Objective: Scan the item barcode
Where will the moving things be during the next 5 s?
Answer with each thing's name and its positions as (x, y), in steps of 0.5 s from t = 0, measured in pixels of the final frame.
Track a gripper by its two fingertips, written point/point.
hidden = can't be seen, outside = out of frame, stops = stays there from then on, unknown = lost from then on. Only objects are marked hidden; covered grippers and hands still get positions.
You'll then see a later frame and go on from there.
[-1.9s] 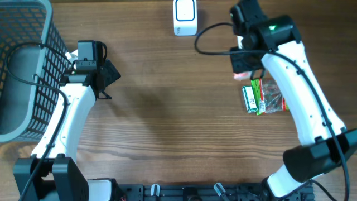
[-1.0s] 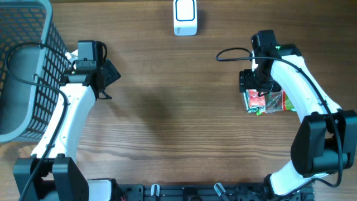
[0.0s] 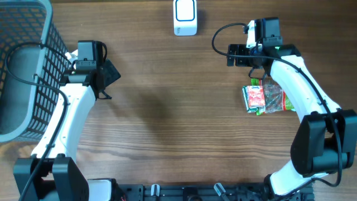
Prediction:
robot's left gripper: (85, 88)/(109, 73) (85, 88)/(109, 73) (85, 88)/(109, 73) (85, 88)/(109, 73) (85, 88)/(109, 73) (85, 88)/(109, 73) (85, 88)/(109, 73) (85, 88)/(109, 73) (85, 88)/(109, 73) (85, 88)/(109, 73) (69, 78)/(96, 59)
robot's right gripper: (227, 55)/(253, 56) (232, 45)/(259, 45) (272, 43)/(312, 38) (268, 91)/(304, 84) (259, 100)/(292, 93) (255, 101)/(283, 98) (252, 103)/(280, 101) stops

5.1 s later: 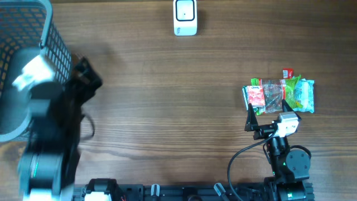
robot's left gripper: (55, 81)/(84, 61) (40, 128)/(68, 112) (50, 118)/(73, 103) (65, 108)/(85, 96) (69, 110)/(90, 97) (81, 114)/(102, 101) (87, 107)/(114, 101) (92, 107)/(120, 104) (86, 108)/(114, 103) stops

